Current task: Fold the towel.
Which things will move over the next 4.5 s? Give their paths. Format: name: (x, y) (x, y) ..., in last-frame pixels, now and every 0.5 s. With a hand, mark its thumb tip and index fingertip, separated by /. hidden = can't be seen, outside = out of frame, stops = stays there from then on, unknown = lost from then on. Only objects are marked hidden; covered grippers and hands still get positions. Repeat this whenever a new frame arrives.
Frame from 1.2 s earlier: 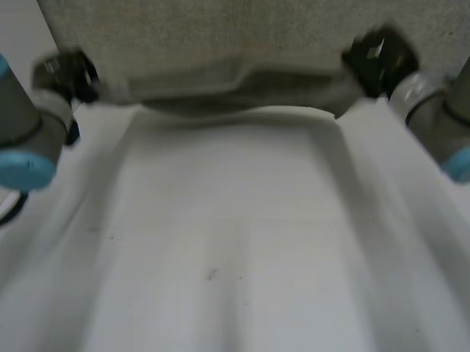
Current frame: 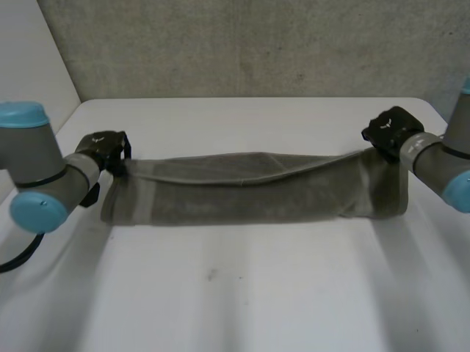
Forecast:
gray towel: (258, 188) (255, 180) (251, 182) (257, 183) (287, 189) (288, 193) (261, 194) (256, 194) (242, 194) (242, 194)
left hand: (123, 172)/(129, 161) (130, 157)/(132, 137) (126, 141)/(120, 80) (123, 171)/(118, 98) (125, 151)/(120, 69) (135, 130)/(132, 43) (153, 123)/(152, 37) (159, 134)/(159, 51) (161, 139)/(162, 56) (205, 186)/(209, 120)
right hand: (375, 150)/(366, 139) (368, 135)/(360, 115) (399, 120)/(387, 61) (405, 191)/(389, 143) (413, 151)/(401, 120) (330, 165)/(319, 149) (253, 219)/(238, 201) (295, 220)/(277, 196) (199, 234)/(183, 228) (283, 191)/(267, 132)

